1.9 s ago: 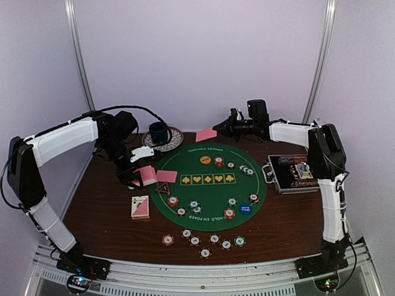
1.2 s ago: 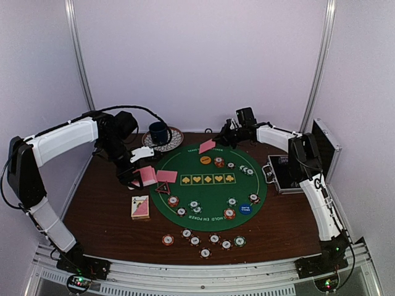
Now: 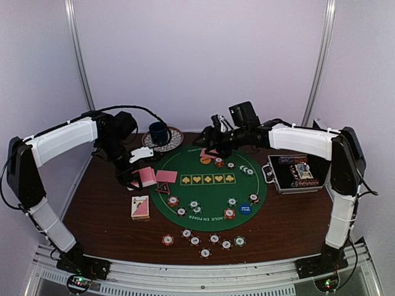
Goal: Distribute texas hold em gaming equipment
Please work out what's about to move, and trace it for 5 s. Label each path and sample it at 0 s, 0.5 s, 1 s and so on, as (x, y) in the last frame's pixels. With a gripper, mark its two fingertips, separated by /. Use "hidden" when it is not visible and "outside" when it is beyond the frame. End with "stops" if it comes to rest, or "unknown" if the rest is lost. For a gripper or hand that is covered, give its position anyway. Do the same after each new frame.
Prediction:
robot's left gripper: (140, 177)/(141, 189) (141, 173)/(143, 185) (142, 171)/(144, 183) (142, 172)/(144, 183) (140, 171)/(143, 182) (144, 172)/(146, 183) (146, 172)/(148, 183) (146, 172)/(148, 182) (146, 172)/(147, 183) (145, 177)/(147, 187) (144, 177)/(145, 189)
robot's right gripper: (193, 144)/(205, 152) (164, 165)/(175, 176) (150, 169)/(161, 180) (143, 169)/(154, 180) (142, 169)/(151, 180) (145, 174)/(152, 183) (145, 173)/(152, 184) (145, 172)/(152, 183) (146, 169)/(152, 180) (149, 175)/(154, 181) (151, 175)/(154, 178)

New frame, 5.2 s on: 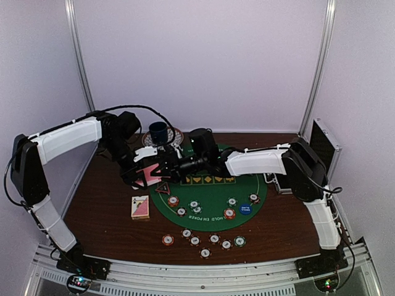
red-backed playing card: (149, 174) (153, 173) (153, 173) (150, 174) (149, 174) (150, 174) (150, 174) (157, 174) (184, 179) (206, 192) (217, 204)
robot's right gripper: (153, 175)/(154, 177) (156, 175)/(158, 177) (160, 172)/(163, 178) (161, 171)/(164, 176) (155, 172)/(157, 176) (162, 173)/(166, 179) (156, 171)/(159, 176) (157, 173)/(157, 173) (198, 177)/(198, 177) (219, 201)/(220, 201) (220, 189)/(231, 194)

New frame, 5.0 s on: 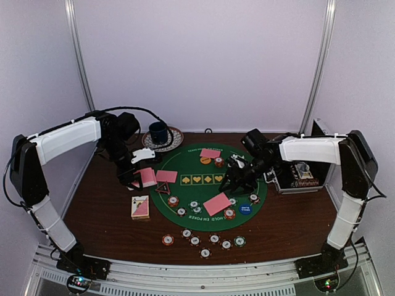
red-backed playing card: (144, 176) (144, 175) (145, 174) (145, 173) (145, 172) (145, 171) (149, 171) (155, 170) (159, 167) (163, 164) (168, 158)
robot's right gripper: (220, 190)/(230, 194) (203, 170)/(215, 178) (158, 171)/(168, 183) (149, 169)/(158, 182) (146, 171)/(155, 184) (142, 170)/(151, 183) (152, 168)/(159, 179) (156, 168)/(161, 176) (158, 169)/(160, 171) (170, 164)/(170, 164) (175, 156)/(175, 156)

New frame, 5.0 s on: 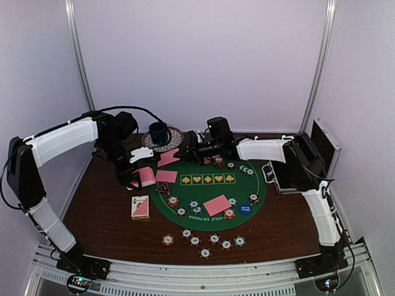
red-backed playing card: (169, 157) (162, 170) (163, 174) stops
red-backed playing card: (143, 176) (143, 175) (143, 175) (143, 174) (143, 173) (142, 172) (142, 171) (145, 171) (150, 171) (153, 171) (155, 169)
robot's right gripper: (174, 157)/(174, 157) (168, 169)/(168, 169) (168, 168)/(174, 173) (173, 159)/(185, 166) (161, 168)/(172, 178) (148, 167)/(159, 180) (140, 170)/(149, 183) (140, 169)/(148, 181) (150, 167)/(156, 177) (154, 165)/(158, 173) (156, 167)/(157, 169)

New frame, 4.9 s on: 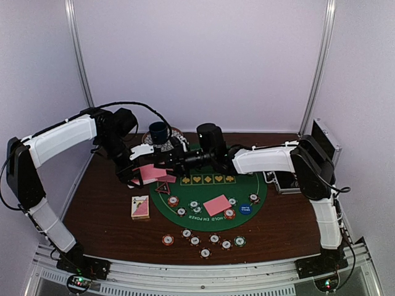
red-backed playing card: (153, 171) (161, 164) (195, 139) (205, 150) (206, 154) (206, 156) (206, 157) (206, 157) hidden hidden hidden
robot's right gripper: (155, 165)/(158, 169) (162, 164)/(162, 164) (201, 138)/(201, 138) (210, 149)/(210, 149) (209, 144)/(213, 148) (213, 137)/(225, 144) (182, 152)/(194, 161) (161, 166)/(173, 176) (147, 169)/(158, 180) (142, 169)/(153, 181) (151, 168)/(157, 176)

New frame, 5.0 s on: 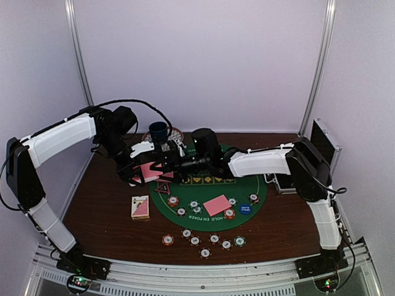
red-backed playing card: (150, 170) (150, 170) (151, 169) (169, 171) (203, 195) (216, 210) (217, 213) stops
robot's right gripper: (152, 168)/(158, 176) (156, 168)/(159, 173) (157, 170)/(157, 170) (178, 170)/(178, 170) (214, 194)/(214, 194) (220, 204)/(228, 207) (217, 182)/(232, 186) (165, 169)/(178, 179) (149, 168)/(162, 180) (142, 171)/(153, 184) (144, 169)/(152, 182)

